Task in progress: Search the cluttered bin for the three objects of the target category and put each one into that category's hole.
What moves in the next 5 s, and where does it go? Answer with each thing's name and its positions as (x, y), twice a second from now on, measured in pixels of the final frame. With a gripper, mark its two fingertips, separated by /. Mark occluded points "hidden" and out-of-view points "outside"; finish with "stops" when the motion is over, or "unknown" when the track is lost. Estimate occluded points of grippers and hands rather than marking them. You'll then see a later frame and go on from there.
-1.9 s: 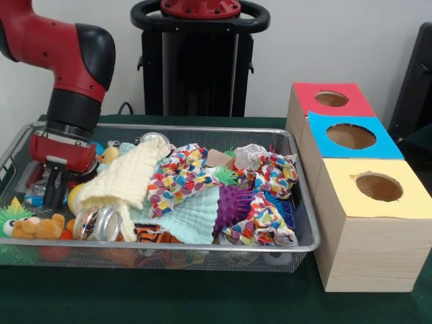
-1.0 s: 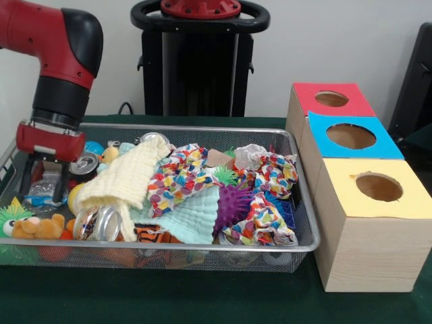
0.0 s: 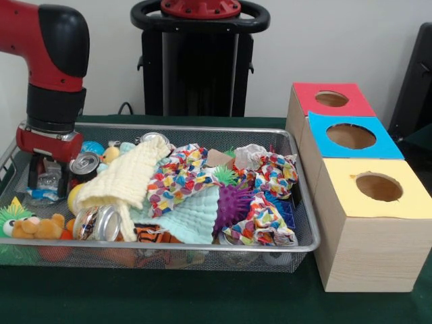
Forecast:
crushed plastic bottle: (46, 186) (46, 186) (56, 184) (55, 185) (55, 185) (56, 189) (51, 198) (51, 198) (48, 204) stops
crushed black soda can: (85, 169) (85, 169) (93, 169) (94, 169) (94, 169) (94, 169) (92, 169) (92, 169) (92, 169) (94, 171) (95, 171)
gripper: (56, 194)/(34, 188) (55, 194)/(34, 188) (68, 193)/(46, 187) (70, 191)/(48, 185) (70, 190)/(48, 185) (72, 196)/(50, 191) (65, 207)/(42, 202) (64, 208)/(41, 203) (47, 208)/(47, 208) (54, 210)/(53, 209) (69, 212)/(46, 206)

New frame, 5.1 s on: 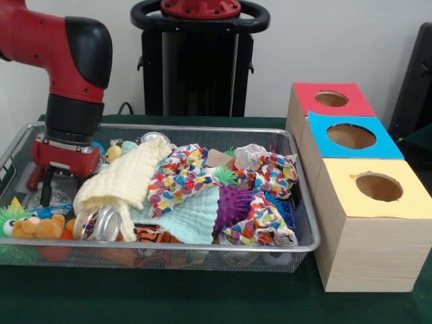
crushed plastic bottle: (49, 205) (53, 198) (53, 200) (53, 204) (51, 205) (48, 204) (43, 198) (44, 198) (45, 197) (41, 192) (41, 193)
crushed black soda can: (95, 171) (88, 171) (86, 171) (85, 174) (84, 174) (82, 174) (81, 174) (80, 174) (76, 172) (72, 171) (72, 171)
gripper: (70, 211)/(46, 205) (76, 200)/(53, 194) (79, 204)/(57, 197) (82, 210)/(61, 200) (72, 213)/(51, 201) (64, 211)/(53, 204) (57, 207)/(57, 207) (57, 207)/(57, 207) (53, 208)/(33, 195) (48, 202)/(28, 189) (49, 202)/(29, 189)

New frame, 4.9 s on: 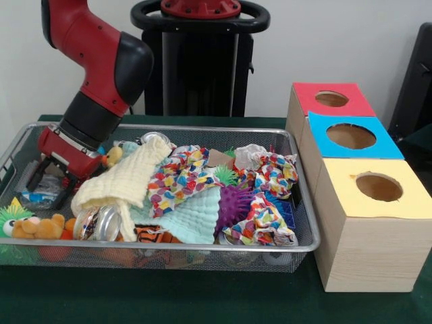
crushed plastic bottle: (41, 192) (42, 193) (43, 195) (44, 195) (44, 195) (45, 195) (44, 195) (43, 195) (38, 194) (38, 195) (45, 200)
crushed black soda can: (72, 171) (72, 171) (72, 170) (76, 171) (73, 168) (71, 164) (69, 166) (72, 174) (66, 176) stops
gripper: (49, 203)/(29, 189) (49, 202)/(30, 189) (61, 189)/(42, 176) (58, 178)/(58, 178) (55, 177)/(55, 177) (66, 182)/(48, 170) (64, 185)/(44, 173) (76, 201)/(54, 191) (78, 209)/(56, 199) (76, 210)/(54, 199) (67, 185)/(45, 174)

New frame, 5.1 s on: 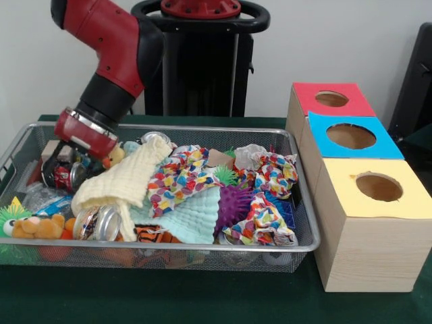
crushed plastic bottle: (47, 201) (47, 201) (47, 201) (47, 201) (47, 201) (47, 201) (47, 202) (47, 205) (46, 205) (37, 202) (29, 200)
crushed black soda can: (64, 176) (64, 176) (64, 176) (65, 175) (67, 175) (70, 174) (75, 177) stops
gripper: (67, 185)/(45, 173) (43, 156)/(20, 142) (31, 153)/(8, 139) (38, 163)/(16, 151) (44, 170)/(22, 158) (48, 178)/(25, 166) (59, 194)/(37, 184) (59, 201)/(36, 191) (59, 201)/(36, 192) (53, 199)/(35, 192) (41, 200)/(41, 200)

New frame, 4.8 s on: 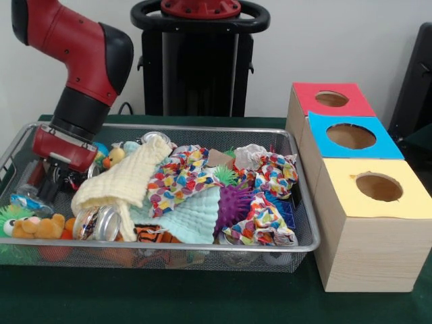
crushed plastic bottle: (32, 200) (27, 199) (24, 202) (26, 203) (39, 201) (43, 200) (43, 200) (43, 200) (43, 200) (45, 198) (50, 195)
crushed black soda can: (78, 177) (76, 177) (77, 181) (78, 182) (79, 180) (79, 180) (79, 180) (78, 180) (78, 180) (81, 182) (86, 184)
wooden cube: (58, 158) (58, 158) (58, 158) (58, 158) (58, 158) (58, 158) (58, 158) (58, 159) (58, 159) (58, 163) (62, 171)
gripper: (42, 198)/(42, 198) (43, 202)/(39, 201) (60, 211)/(35, 203) (62, 213)/(37, 205) (59, 192)/(35, 182) (51, 137)/(29, 120) (40, 129)/(21, 111) (56, 138)/(37, 126) (45, 144)/(24, 134) (42, 162)/(20, 154) (68, 190)/(45, 185)

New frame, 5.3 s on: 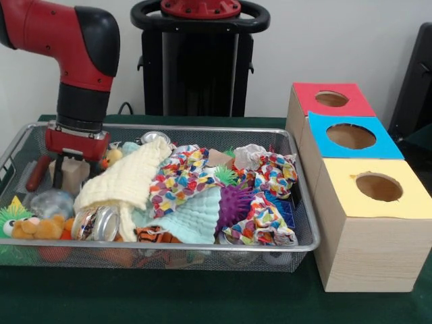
crushed plastic bottle: (52, 205) (59, 210) (61, 212) (65, 210) (67, 209) (69, 212) (69, 212) (68, 211) (66, 210) stops
crushed black soda can: hidden hidden hidden hidden hidden (101, 196) (100, 197) (92, 197) (81, 203) (72, 207) (71, 207)
pale yellow cloth: (125, 185) (129, 186) (130, 187) (132, 190) (135, 195) (140, 201) (140, 202) (131, 203) (111, 208) (99, 211) (99, 211)
crushed silver soda can: (95, 224) (94, 219) (91, 217) (85, 216) (77, 216) hidden hidden hidden hidden hidden hidden
gripper: (80, 192)/(57, 188) (85, 200)/(62, 196) (89, 200)/(65, 196) (101, 198)/(77, 194) (88, 195)/(61, 187) (78, 192)/(50, 182) (80, 195)/(52, 186) (74, 191)/(47, 183) (82, 180)/(57, 176) (100, 152)/(75, 150) (120, 145)/(93, 144)

